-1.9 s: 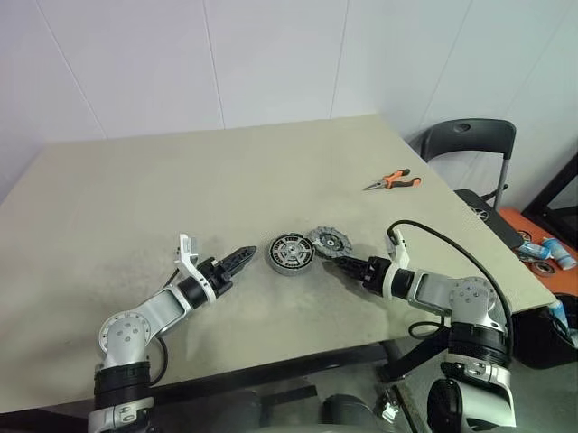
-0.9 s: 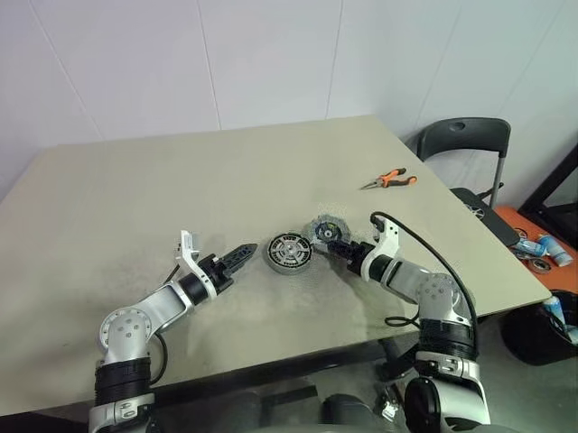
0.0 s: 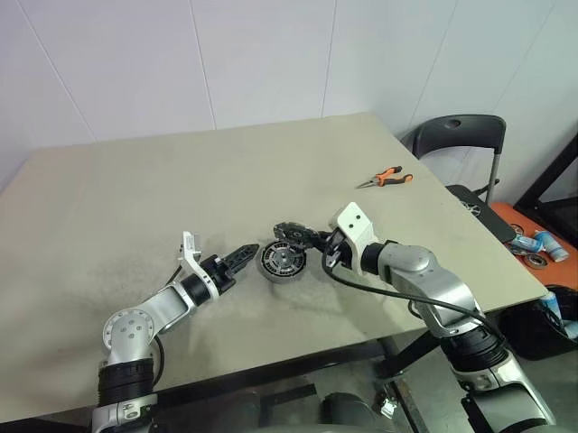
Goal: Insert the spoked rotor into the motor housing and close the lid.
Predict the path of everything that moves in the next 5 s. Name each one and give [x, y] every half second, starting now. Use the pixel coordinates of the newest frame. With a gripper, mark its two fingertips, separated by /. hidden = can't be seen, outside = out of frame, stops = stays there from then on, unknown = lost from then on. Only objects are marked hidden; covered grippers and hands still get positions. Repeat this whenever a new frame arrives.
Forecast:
grey round lid: [295, 235] [286, 237] [292, 226] [287, 245] [285, 255] stops
right gripper: [297, 235]/[300, 230] [289, 239]/[293, 232] [293, 231]/[296, 225] [300, 253]/[305, 232] [312, 286]/[315, 259] [296, 277]/[304, 247] [277, 262]/[293, 230] [270, 269]/[287, 239] [268, 261]/[285, 239] stops

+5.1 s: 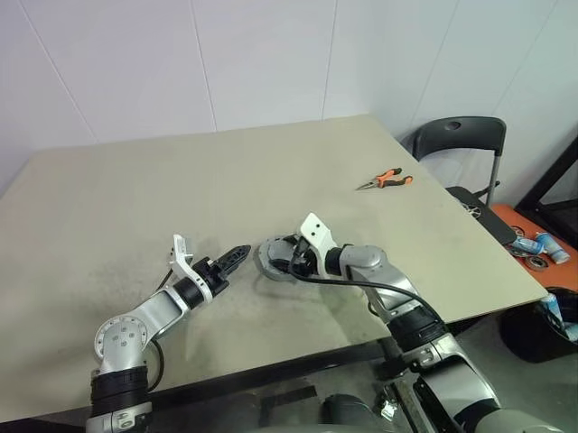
grey round lid: [281, 254] [293, 256] [299, 265] [298, 260] [294, 253] [297, 253] [297, 255] [295, 255] [294, 254] stops
motor housing with spoked rotor: [279, 261] [292, 262] [295, 265] [296, 263] [295, 263] [295, 262] [294, 260] [293, 260] [292, 260] stops
right gripper: [268, 262]/[283, 238] [282, 263]/[293, 239] [291, 274]/[301, 249] [288, 263]/[303, 244] [283, 257]/[298, 239] [286, 258]/[302, 238] [286, 259]/[301, 238] [284, 259]/[299, 238] [282, 260]/[297, 239] [279, 260]/[294, 239] [277, 261]/[293, 240]

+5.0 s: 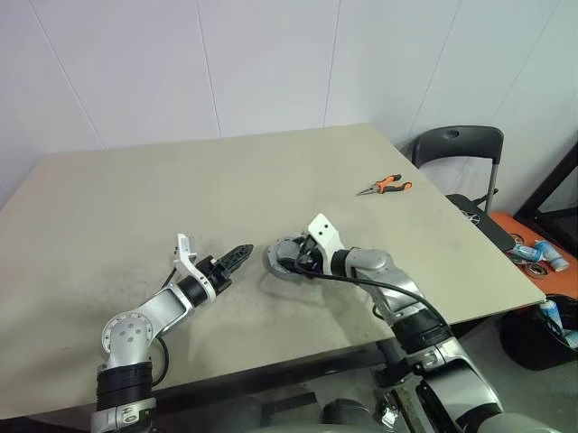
left gripper: [254, 244]/[250, 250] [254, 241]/[250, 246] [255, 243]/[251, 248] [280, 241]/[273, 256] [299, 239]/[288, 264] [288, 248]/[281, 264] [292, 244]/[282, 265] [291, 246]/[281, 269] [290, 253]/[275, 277] stops

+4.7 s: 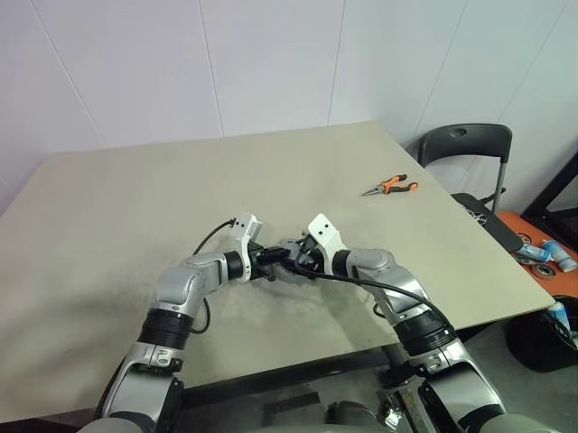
grey round lid: [293, 257] [295, 258] [295, 258] [294, 257] [294, 256] [292, 255] [290, 255] [288, 255] [282, 253] stops
motor housing with spoked rotor: [293, 262] [294, 263] [294, 263] [293, 262] [293, 261] [292, 261] [290, 261] [288, 260] [282, 258] stops
left gripper: [291, 252]/[276, 278] [293, 250]/[276, 278] [294, 249]/[276, 279] [294, 250]/[276, 281] [292, 251]/[275, 281] [289, 252]/[273, 282] [287, 253]/[271, 284] [285, 253]/[269, 283] [279, 250]/[264, 280] [273, 246]/[258, 273] [269, 247]/[255, 272]
right gripper: [280, 262]/[295, 241] [285, 268]/[302, 247] [308, 260]/[320, 250] [322, 262]/[329, 264] [313, 267]/[320, 270] [310, 263]/[319, 272] [305, 253]/[318, 269] [290, 250]/[304, 269] [285, 245]/[298, 265] [280, 245]/[294, 265] [280, 242]/[293, 263]

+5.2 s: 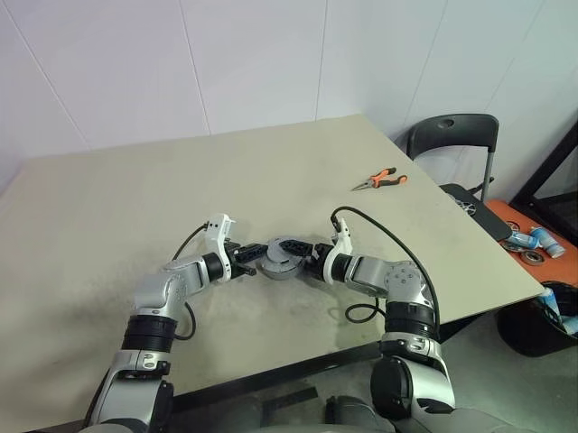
grey round lid: [283, 253] [278, 250] [277, 251] [278, 223] [270, 199] [262, 189] [257, 189] [256, 190] stops
motor housing with spoked rotor: [282, 259] [278, 255] [277, 256] [278, 228] [270, 205] [262, 196] [257, 195] [256, 196] stops
left gripper: [269, 247]/[256, 272] [266, 248]/[253, 273] [244, 200]/[228, 226] [237, 215]/[227, 233] [219, 207]/[219, 226] [237, 209]/[238, 230] [238, 220]/[240, 238] [244, 208]/[244, 231] [250, 196]/[248, 223] [252, 182]/[247, 216] [252, 182]/[246, 214]
right gripper: [279, 244]/[293, 263] [281, 242]/[292, 260] [281, 241]/[292, 261] [284, 215]/[292, 235] [277, 189]/[286, 213] [270, 180]/[278, 204] [265, 178]/[274, 203] [263, 178]/[272, 204] stops

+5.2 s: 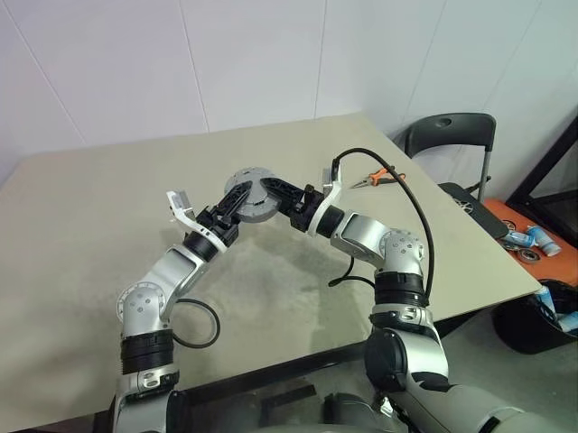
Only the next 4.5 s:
grey round lid: [253, 191] [254, 192] [256, 197] [252, 201] [173, 180] [158, 217] [165, 233] [157, 239] [151, 244] [151, 244]
motor housing with spoked rotor: [253, 197] [254, 198] [256, 202] [252, 206] [174, 185] [159, 221] [166, 237] [158, 244] [152, 249] [152, 249]
left gripper: [252, 181]/[246, 214] [253, 182]/[247, 215] [256, 185]/[247, 217] [250, 189]/[241, 222] [169, 167]/[165, 200] [156, 205]/[153, 235] [166, 219]/[161, 250] [146, 227]/[135, 262] [124, 213]/[103, 252] [133, 175]/[107, 219]
right gripper: [260, 180]/[270, 205] [261, 180]/[271, 206] [259, 184]/[272, 209] [258, 186]/[272, 213] [265, 192]/[275, 213] [264, 197]/[276, 216] [262, 199]/[275, 218] [262, 199]/[275, 218] [270, 194]/[283, 210] [283, 185]/[296, 198]

